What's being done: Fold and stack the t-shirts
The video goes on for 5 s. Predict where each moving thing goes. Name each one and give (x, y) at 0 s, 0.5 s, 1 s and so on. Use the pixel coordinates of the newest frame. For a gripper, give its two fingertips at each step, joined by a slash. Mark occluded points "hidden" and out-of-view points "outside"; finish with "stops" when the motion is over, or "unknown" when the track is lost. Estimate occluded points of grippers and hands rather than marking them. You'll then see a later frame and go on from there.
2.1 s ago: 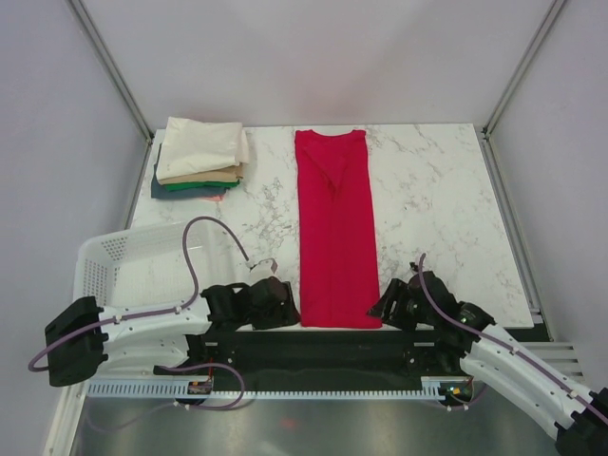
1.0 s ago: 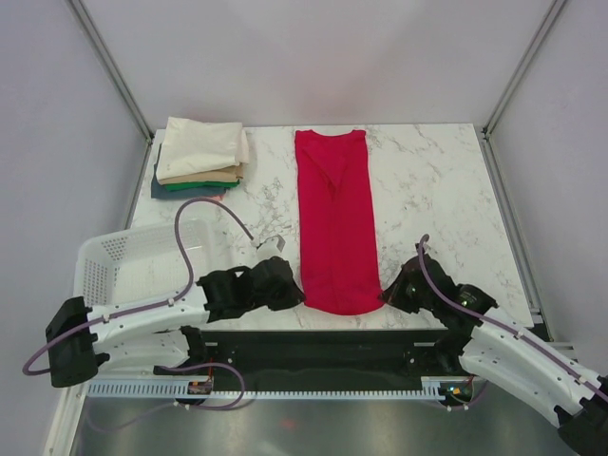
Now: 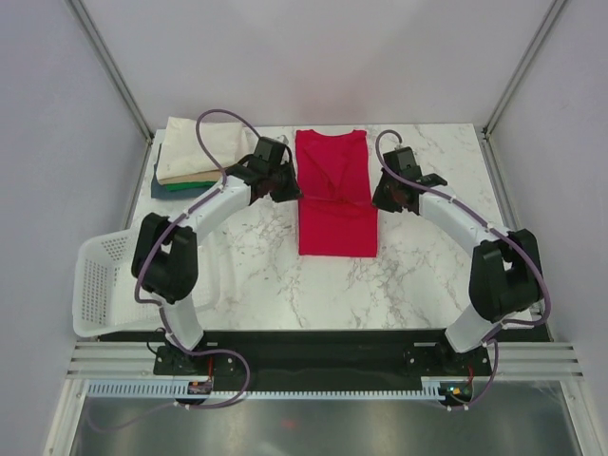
red t-shirt: (335, 194) (334, 192) (334, 192) (334, 192) (335, 194) (335, 200) (335, 209) (330, 220) (326, 229) (323, 227) (319, 223)
robot's left gripper: (302, 196)/(302, 196) (300, 195)/(300, 195) (289, 166)/(305, 159) (285, 226)/(302, 221) (295, 252)/(310, 247) (301, 249)/(308, 247) (312, 264)/(312, 264) (305, 286)/(305, 286) (287, 244)/(287, 244) (284, 221)/(284, 221) (267, 186)/(278, 180)
robot's right gripper: (376, 204)/(376, 204) (372, 201)/(372, 201) (369, 156)/(390, 166) (371, 237)/(389, 246) (369, 244)/(376, 247) (371, 247)/(372, 247) (378, 263)/(378, 263) (389, 271)/(389, 271) (383, 222)/(383, 222) (370, 202)/(370, 202) (348, 156)/(366, 165)

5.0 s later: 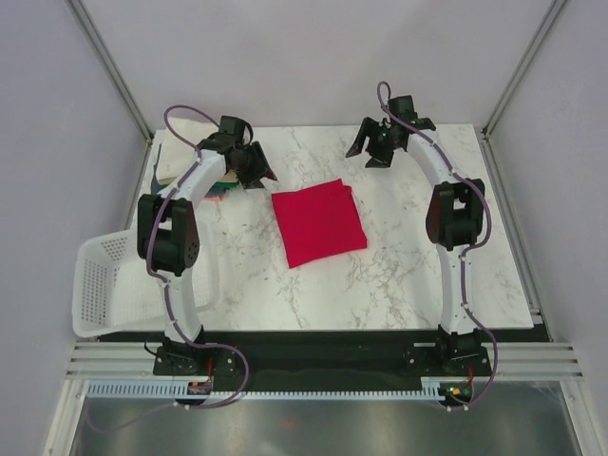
red t-shirt: (319, 222) (319, 222) (319, 222) (315, 221) (309, 219) (246, 192) (232, 153) (226, 129) (223, 128) (209, 126) (202, 134)
robot's left gripper: (266, 185)/(277, 179) (266, 215)/(281, 209) (269, 218)/(284, 211) (281, 206)/(283, 205) (275, 190)/(275, 190) (240, 158)/(240, 158) (221, 120)/(221, 120) (211, 90)/(211, 90) (208, 85)/(208, 85) (187, 85)/(187, 85) (191, 102)/(191, 102)
robot's right gripper: (349, 155)/(367, 165) (369, 209)/(390, 218) (369, 249)/(391, 256) (357, 274)/(377, 279) (333, 301)/(353, 301) (335, 297)/(356, 297) (334, 297)/(355, 297) (333, 296)/(354, 297) (333, 296)/(353, 297) (330, 297)/(350, 297) (327, 297)/(347, 296)

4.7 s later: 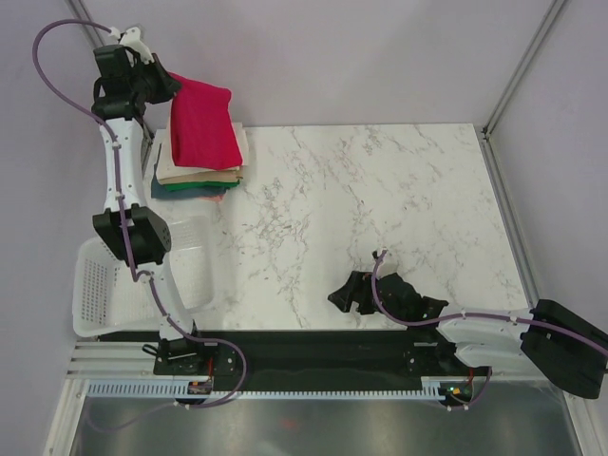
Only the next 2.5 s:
red t-shirt: (202, 125) (202, 138) (192, 141) stops
robot's left gripper: (181, 85)/(181, 85) (190, 105)/(190, 105) (138, 127)/(151, 121) (122, 126)/(141, 113) (156, 181)/(174, 165) (173, 244)/(197, 228)

